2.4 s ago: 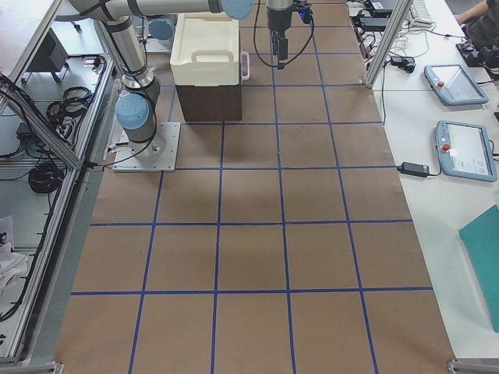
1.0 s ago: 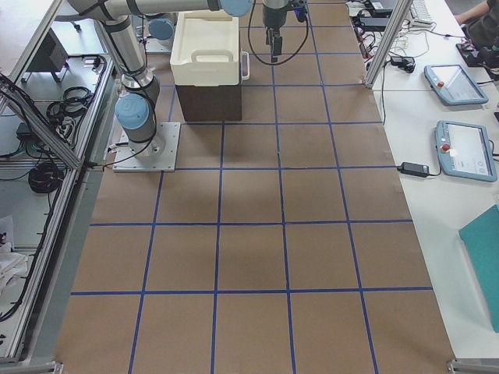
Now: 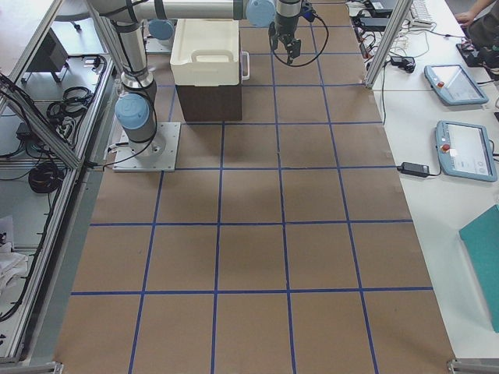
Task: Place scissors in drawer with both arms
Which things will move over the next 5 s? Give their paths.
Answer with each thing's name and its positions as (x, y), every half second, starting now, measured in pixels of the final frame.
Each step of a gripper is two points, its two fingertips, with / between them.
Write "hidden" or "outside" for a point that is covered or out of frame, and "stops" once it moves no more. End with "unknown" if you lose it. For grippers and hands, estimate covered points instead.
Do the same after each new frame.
robot's right gripper: (275, 50)/(289, 63) (273, 53)/(291, 63) (271, 57)/(288, 68) (267, 57)/(283, 67) (261, 59)/(280, 64) (258, 63)/(277, 65) (253, 64)/(272, 65) (251, 66)/(270, 68) (249, 64)/(267, 67) (247, 64)/(265, 69) (247, 66)/(265, 71)

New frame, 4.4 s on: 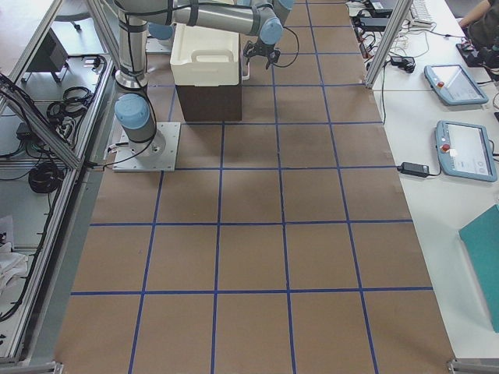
wooden drawer with white handle: (222, 69) (223, 69) (223, 69) (225, 69) (227, 69) (230, 69) (232, 69) (235, 69) (238, 69) (241, 69) (244, 69)
robot's right gripper: (247, 64)/(265, 69) (247, 66)/(265, 71) (247, 67)/(265, 72) (249, 68)/(266, 72) (251, 68)/(270, 71) (256, 67)/(275, 70) (258, 69)/(276, 72) (260, 69)/(278, 72) (264, 69)/(282, 71) (267, 70)/(285, 72) (270, 70)/(288, 72)

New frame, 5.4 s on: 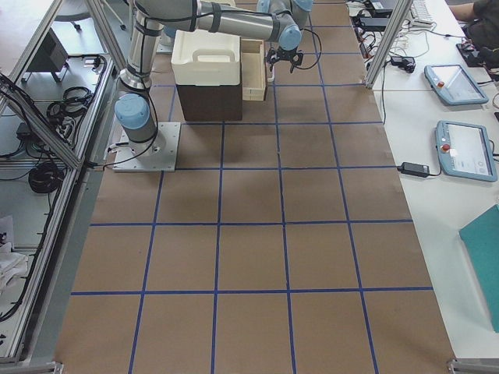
wooden drawer with white handle: (246, 69) (247, 70) (249, 70) (251, 70) (252, 70) (254, 70) (255, 70) (257, 71) (258, 71) stops
robot's left gripper: outside outside/(269, 0) (288, 6)/(274, 6) (287, 11)/(273, 10) (286, 11)/(273, 10) (285, 12)/(274, 11) (283, 11)/(277, 11) (284, 8)/(278, 8) outside outside outside
robot's right gripper: (271, 71)/(290, 72) (273, 71)/(291, 73) (275, 70)/(293, 71) (277, 70)/(295, 71) (278, 72)/(297, 73) (280, 73)/(298, 73) (282, 72)/(300, 72) (283, 72)/(301, 72) (284, 73)/(303, 72) stops

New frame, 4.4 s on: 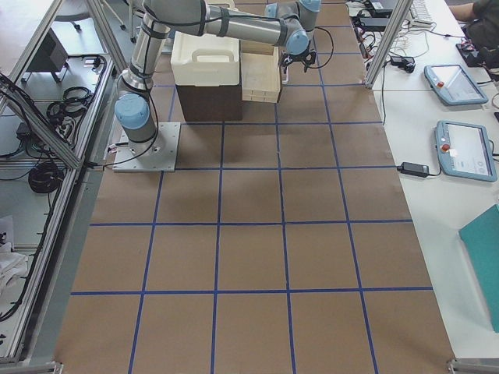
orange-handled scissors: hidden hidden hidden hidden hidden hidden (272, 40) (267, 53) (262, 60) (260, 64) (260, 66)
robot's left gripper: outside outside (280, 7)/(273, 8) (276, 11)/(269, 12) (276, 12)/(269, 13) (275, 22)/(268, 23) (275, 38)/(267, 38) (271, 51)/(263, 51) (265, 60)/(257, 60) (264, 65)/(257, 65) (267, 63)/(252, 63)
robot's right gripper: (285, 73)/(304, 72) (287, 73)/(306, 71) (289, 73)/(308, 71) (292, 72)/(311, 70) (299, 69)/(319, 66) (293, 59)/(316, 59) (274, 44)/(297, 48) (264, 41)/(282, 51) (264, 39)/(280, 50) (269, 39)/(282, 54) (270, 38)/(280, 54)

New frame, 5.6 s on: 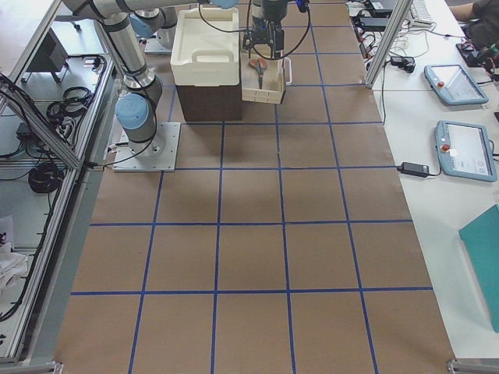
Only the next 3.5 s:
robot's left gripper: (271, 57)/(251, 58) (281, 37)/(261, 41) (288, 9)/(275, 18) outside outside outside outside outside

